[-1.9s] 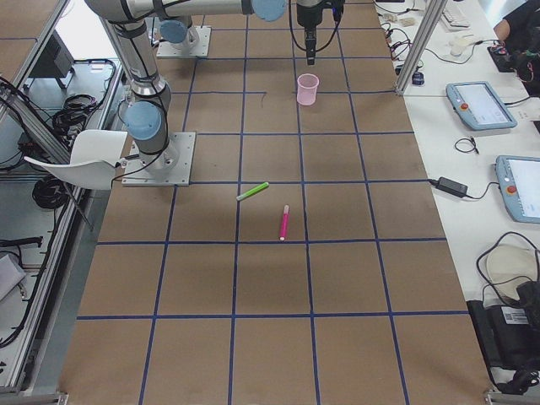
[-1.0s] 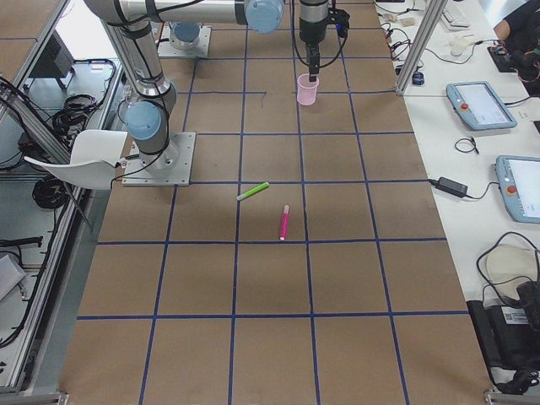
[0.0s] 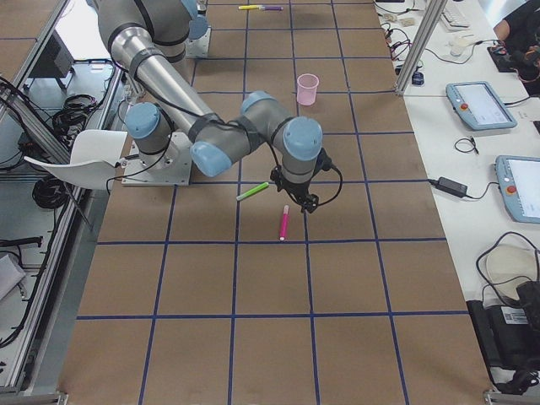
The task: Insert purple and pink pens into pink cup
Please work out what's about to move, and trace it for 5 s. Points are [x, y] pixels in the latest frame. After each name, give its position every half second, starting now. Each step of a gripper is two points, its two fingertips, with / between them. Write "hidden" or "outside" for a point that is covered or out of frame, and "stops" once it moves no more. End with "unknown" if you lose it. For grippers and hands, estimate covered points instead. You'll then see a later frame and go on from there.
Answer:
pink pen: [284, 223] [284, 223] [284, 223] [284, 223] [284, 223] [284, 223] [284, 222] [288, 208] [297, 176] [305, 142] [308, 102]
robot's left gripper: outside outside/[282, 4] outside/[282, 5] outside/[277, 6] [280, 1]/[279, 9] [278, 5]/[277, 9] [277, 5]/[277, 10] [277, 7]/[277, 9] [277, 7]/[277, 8] [279, 3]/[279, 5] outside/[284, 1]
robot's right gripper: [282, 188]/[303, 208] [283, 225]/[308, 234] [279, 232]/[300, 236] [274, 228]/[295, 231] [272, 233]/[293, 233] [274, 233]/[292, 233] [281, 232]/[285, 232] [282, 231]/[286, 230] [293, 198]/[298, 198] [306, 122]/[310, 123] [307, 84]/[311, 85]

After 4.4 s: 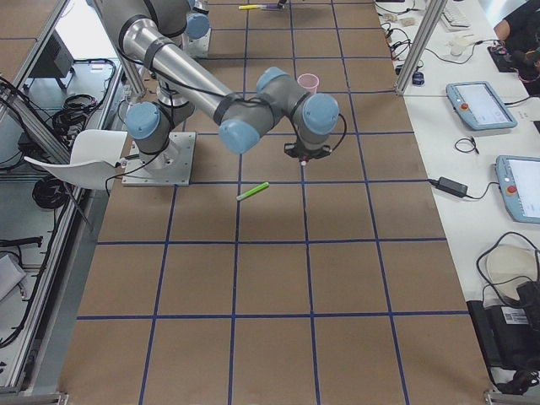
pink pen: [304, 152] [307, 112] [309, 76] [308, 80] [306, 85] stops
purple pen: [273, 7] hidden hidden hidden hidden hidden hidden hidden hidden hidden [317, 44]
robot's left gripper: [279, 4]/[279, 6] outside/[283, 1] outside outside outside outside outside outside outside [330, 15]/[330, 16] [324, 34]/[325, 36]
robot's right gripper: [304, 139]/[309, 140] [308, 89]/[312, 90] [308, 75]/[312, 75] [308, 74]/[312, 74] [305, 75]/[309, 76] [299, 70]/[320, 72] [313, 59]/[335, 63] [314, 53]/[328, 65] [301, 52]/[306, 68] [302, 50]/[305, 66] [302, 46]/[303, 62]

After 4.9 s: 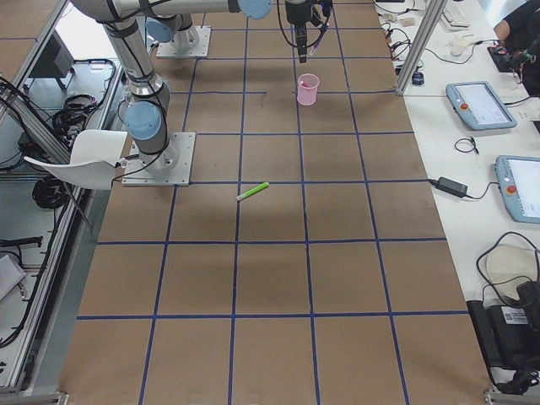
purple pen: [317, 42] [318, 55] [317, 62] [315, 66] [314, 69] [313, 75] [312, 79] [311, 83] [310, 87] stops
robot's left gripper: [325, 32]/[325, 33] [325, 46]/[325, 48] [324, 54]/[324, 55] [322, 56]/[322, 58] [321, 59]/[321, 60] [318, 63]/[318, 64] [317, 62]/[317, 67] [317, 52]/[319, 61] [316, 20]/[316, 31] outside outside

